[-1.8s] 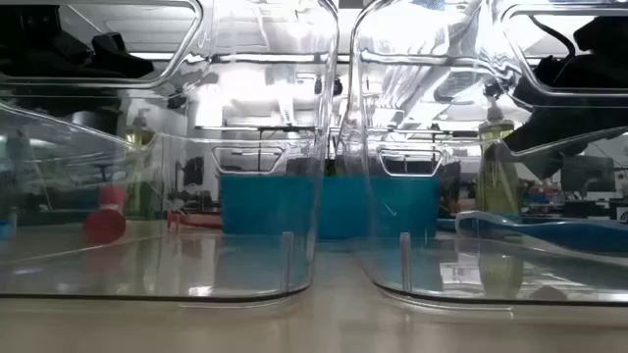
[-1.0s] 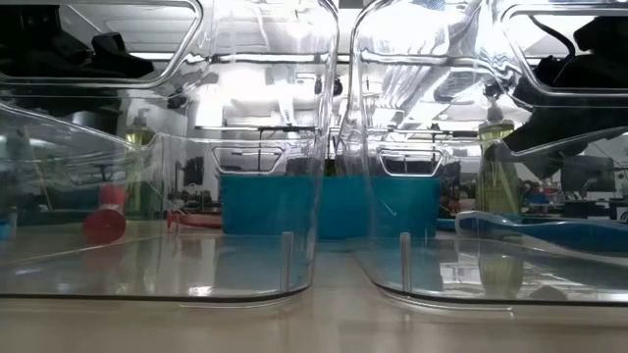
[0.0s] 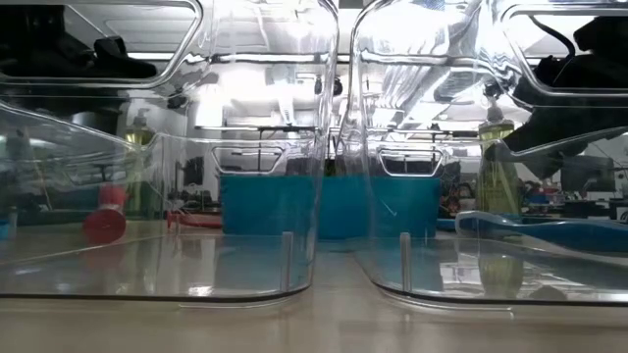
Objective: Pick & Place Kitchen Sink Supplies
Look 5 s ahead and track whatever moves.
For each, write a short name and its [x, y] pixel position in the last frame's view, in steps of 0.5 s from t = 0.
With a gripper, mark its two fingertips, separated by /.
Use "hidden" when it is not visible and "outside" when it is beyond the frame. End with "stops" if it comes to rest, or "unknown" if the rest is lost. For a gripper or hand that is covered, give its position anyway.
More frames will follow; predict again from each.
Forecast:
robot's left gripper: [154, 55]/[129, 65] [168, 49]/[153, 38] [163, 15]/[152, 7] [170, 64]/[171, 69] [131, 100]/[147, 108] [129, 108]/[153, 128] [119, 125]/[152, 138] [123, 121]/[154, 137] [184, 113]/[204, 124] [245, 72]/[260, 78] [215, 61]/[235, 74]

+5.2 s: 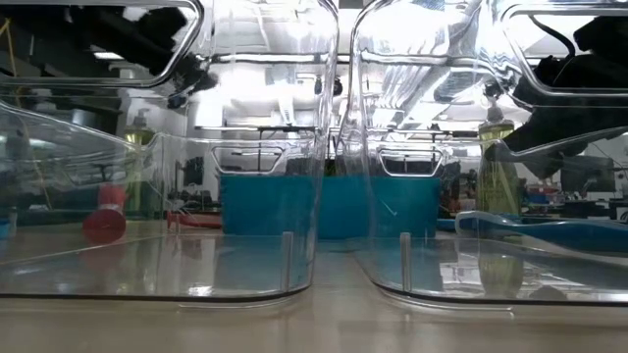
robot's left gripper: [195, 55]/[214, 68] [168, 83]/[188, 90] [125, 93]/[154, 100] [117, 119]/[148, 127] [129, 125]/[160, 134] [119, 119]/[153, 131] [120, 119]/[154, 132] [118, 118]/[154, 129] [121, 121]/[159, 132] [126, 127]/[164, 137] [130, 132]/[168, 139]

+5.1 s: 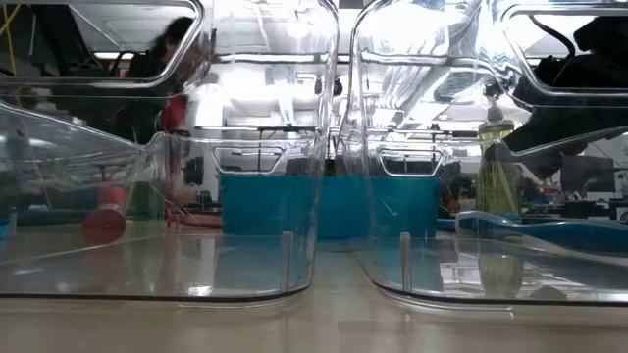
yellow soap pump bottle: [143, 169] [143, 169] [143, 169] [156, 161] [187, 142] [218, 122] [244, 106] [269, 90] [274, 99] [280, 118] [283, 126]
robot's left gripper: [129, 131]/[167, 138] [134, 134]/[162, 139] [139, 135]/[159, 139] [141, 132]/[158, 136] [148, 127]/[164, 130] [215, 90]/[228, 92] [272, 57]/[277, 51] [286, 49]/[287, 40] [291, 56]/[288, 49] [299, 77]/[297, 71] [299, 83]/[300, 77]

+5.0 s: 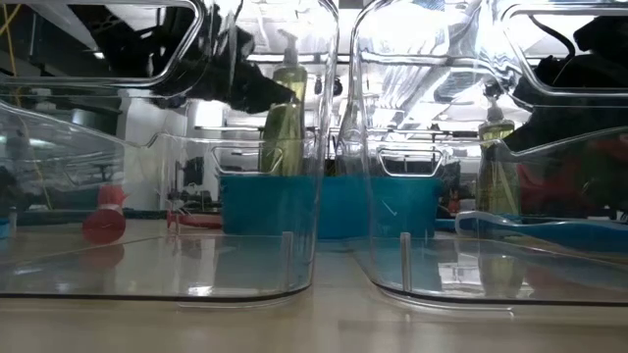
yellow soap pump bottle: [283, 126] [271, 148] [269, 153] stops
teal plastic bin: [330, 207] [316, 207] [312, 207] stops
red dish brush: [195, 220] [189, 219] [186, 219] stops
robot's left gripper: [299, 83]/[300, 77] [285, 103]/[289, 98] [278, 114]/[283, 110] [276, 116]/[284, 110] [280, 99]/[288, 89] [276, 61]/[278, 46] [232, 18]/[225, 0] [189, 28]/[174, 1] [183, 41]/[160, 18] [175, 56]/[145, 46] [173, 85]/[139, 87]

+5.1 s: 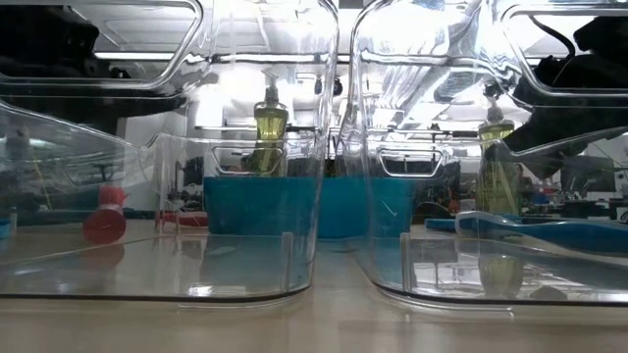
robot's right gripper: [486, 156]/[486, 157] [486, 156]/[486, 157] [486, 156]/[486, 157] [486, 156]/[486, 157] [486, 156]/[486, 157] [480, 130]/[479, 131] [487, 131]/[491, 135] [498, 144]/[516, 150] [489, 155]/[513, 157] [479, 147]/[514, 146] [478, 150]/[514, 149]

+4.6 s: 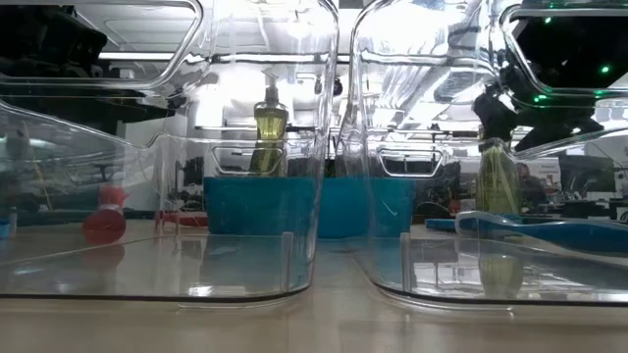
yellow soap pump bottle: [498, 168] [498, 168] [496, 168] [494, 168] [492, 169] [489, 168] [476, 165] [477, 165] [477, 165] [455, 137] [427, 113]
robot's right gripper: [480, 149]/[515, 148] [475, 151]/[512, 149] [474, 150]/[511, 146] [466, 139]/[501, 135] [468, 135]/[503, 132] [468, 136]/[498, 135] [457, 132]/[486, 133] [457, 132]/[485, 132] [457, 132]/[484, 132] [438, 100]/[462, 99] [403, 74]/[422, 78]

